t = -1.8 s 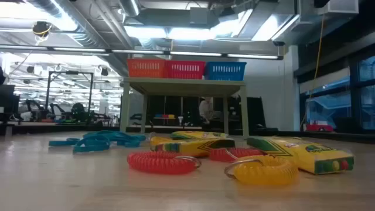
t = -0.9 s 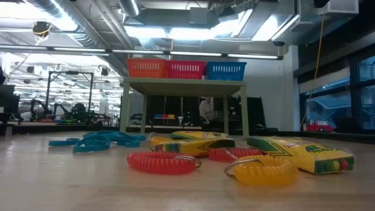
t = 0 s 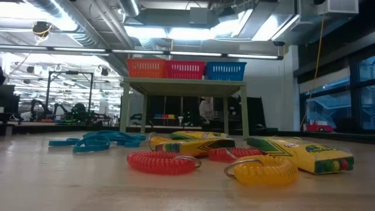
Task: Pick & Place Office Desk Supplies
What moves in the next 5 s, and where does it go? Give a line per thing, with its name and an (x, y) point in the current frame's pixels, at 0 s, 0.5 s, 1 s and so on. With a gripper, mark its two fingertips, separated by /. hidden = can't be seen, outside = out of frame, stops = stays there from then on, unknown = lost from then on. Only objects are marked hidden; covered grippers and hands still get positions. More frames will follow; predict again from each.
robot's left gripper: outside outside outside outside outside outside (186, 35)/(188, 22) (209, 57)/(208, 47) (194, 119)/(188, 121) (196, 127)/(192, 132) (199, 135)/(194, 141)

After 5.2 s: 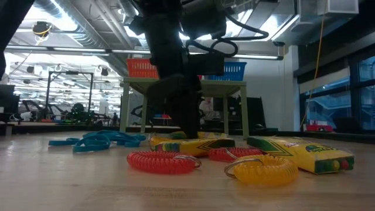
yellow crayon box: (199, 137) (200, 137) (213, 134) (219, 26) (151, 8) (142, 42) (146, 64) (146, 69) (145, 71) stops
robot's left gripper: (198, 134)/(195, 139) (189, 159)/(187, 166) (207, 143)/(207, 143) (236, 23)/(237, 21) (153, 19)/(156, 18) (146, 56)/(149, 56) (147, 76)/(150, 76) (144, 76)/(150, 76) (141, 76)/(155, 76) (167, 54)/(179, 49) outside

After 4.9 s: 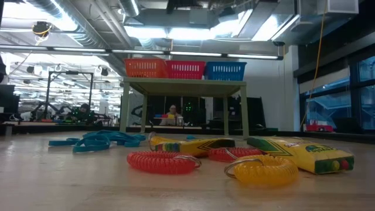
yellow crayon box: (195, 147) (195, 147) (195, 147) (195, 147) (195, 147) (195, 147) (195, 147) (215, 122) (236, 97) (207, 63) (167, 26)
red coil keychain: (236, 155) (236, 155) (236, 155) (236, 155) (236, 155) (236, 155) (236, 155) (241, 156) (247, 156) stops
robot's left gripper: (205, 2)/outside (188, 17)/outside (191, 81)/(216, 66) (191, 98)/(219, 89) (201, 124)/(229, 124) (195, 132)/(224, 132) (192, 157)/(221, 163) (202, 160)/(211, 161) (249, 107)/(257, 104) (219, 34)/(224, 32) outside

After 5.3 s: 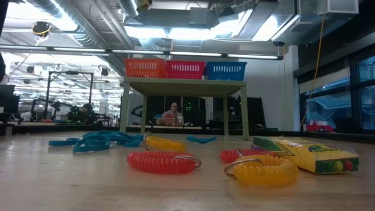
yellow crayon box: (143, 4) (146, 38) (149, 59) (151, 69) stops
robot's left gripper: (145, 8)/(149, 7) (148, 45)/(151, 45) (155, 69)/(158, 69) (156, 72)/(160, 72) (155, 69)/(166, 69) (175, 8)/outside outside outside outside outside (262, 52)/(254, 51)

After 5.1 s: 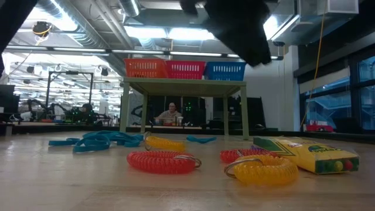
yellow crayon box: (306, 155) (306, 155) (306, 155) (308, 155) (311, 156) (312, 156) (312, 147) (287, 56) (244, 52) (229, 139) (229, 139)
red coil keychain: (248, 156) (248, 156) (243, 149) (233, 154) stops
robot's left gripper: (269, 63)/(259, 65) (315, 86)/(285, 104) (315, 132)/(276, 153) (311, 150)/(272, 167) (306, 170)/(272, 184) (296, 174)/(276, 183) (300, 131)/(289, 140) (285, 48)/(283, 53) outside (247, 23)/(250, 21) (233, 103)/(246, 103)

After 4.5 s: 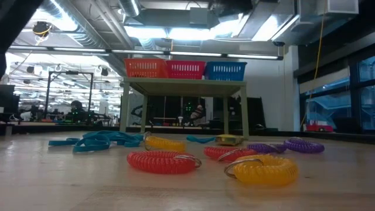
yellow crayon box: (229, 139) (229, 139) (229, 139) (226, 137) (223, 138) (221, 139) (222, 138) (230, 106) (241, 53) (227, 16) (175, 3)
robot's left gripper: (247, 23)/(250, 21) (233, 103)/(246, 103) (227, 115)/(249, 113) (222, 136)/(245, 136) (217, 141)/(239, 141) (220, 146)/(240, 146) (224, 145)/(238, 146) (244, 123)/(257, 120) (253, 58)/(264, 50) (233, 18)/(241, 9) (162, 20)/(169, 18)

